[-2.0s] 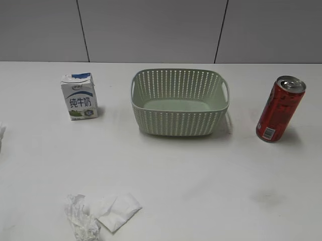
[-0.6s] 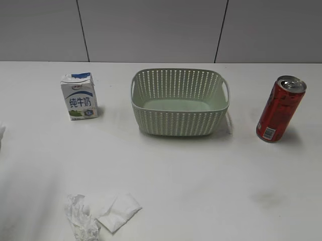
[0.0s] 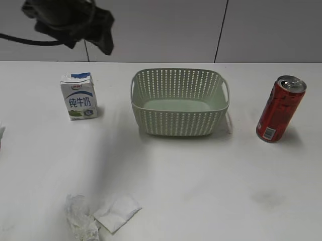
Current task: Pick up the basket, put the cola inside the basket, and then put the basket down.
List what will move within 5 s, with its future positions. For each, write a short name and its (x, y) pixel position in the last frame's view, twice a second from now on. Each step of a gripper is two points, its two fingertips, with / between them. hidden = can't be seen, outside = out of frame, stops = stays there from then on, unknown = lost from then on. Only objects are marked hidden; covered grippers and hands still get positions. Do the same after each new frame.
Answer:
green plastic basket: (180, 102) (180, 102) (180, 101) (180, 100) (180, 99) (182, 97) (185, 96) stops
robot's left gripper: (80, 44)/(112, 52) (122, 80)/(150, 82) (130, 99)/(154, 101) (132, 103)/(140, 104) (136, 95)/(136, 95) (145, 90)/(145, 90) (134, 98)/(134, 98) (137, 95)/(137, 95) stops
robot's right gripper: outside outside outside outside outside outside outside (294, 81)/outside (297, 74)/outside outside outside

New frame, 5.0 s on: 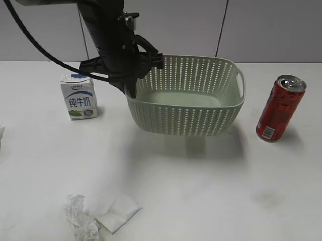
green plastic basket: (185, 95) (184, 95) (187, 91) (187, 88) (182, 88) stops
red cola can: (281, 108) (281, 108) (281, 108) (281, 108) (281, 108) (281, 108) (281, 108) (292, 86) (280, 40) (228, 44) (202, 63)
robot's left gripper: (136, 96)/(136, 96) (135, 98)/(135, 98) (137, 96)/(137, 96) (137, 93)/(137, 93) (133, 92)/(133, 92) stops
robot's right gripper: outside outside outside outside (313, 71)/outside (278, 74)/(313, 71) (271, 100)/(302, 96) (280, 90)/(306, 87) (299, 9)/outside (202, 25)/(228, 14) (183, 72)/(205, 61)

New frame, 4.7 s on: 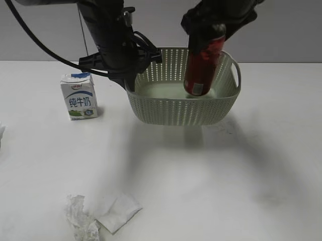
green plastic basket: (183, 86) (183, 87) (182, 88) (183, 92) (185, 97) (184, 104) stops
red cola can: (205, 59) (201, 66) (198, 72) (196, 78) (197, 83) (194, 91) stops
robot's left gripper: (134, 90)/(134, 90) (133, 91)/(133, 91) (134, 90)/(134, 90) (137, 92)/(137, 92) (140, 102)/(140, 102) (140, 106)/(141, 106) (127, 101)/(157, 98) (51, 25)/(86, 24) outside outside outside
robot's right gripper: (192, 52)/(216, 42) (180, 73)/(206, 61) (206, 36)/(235, 27) outside outside outside stops

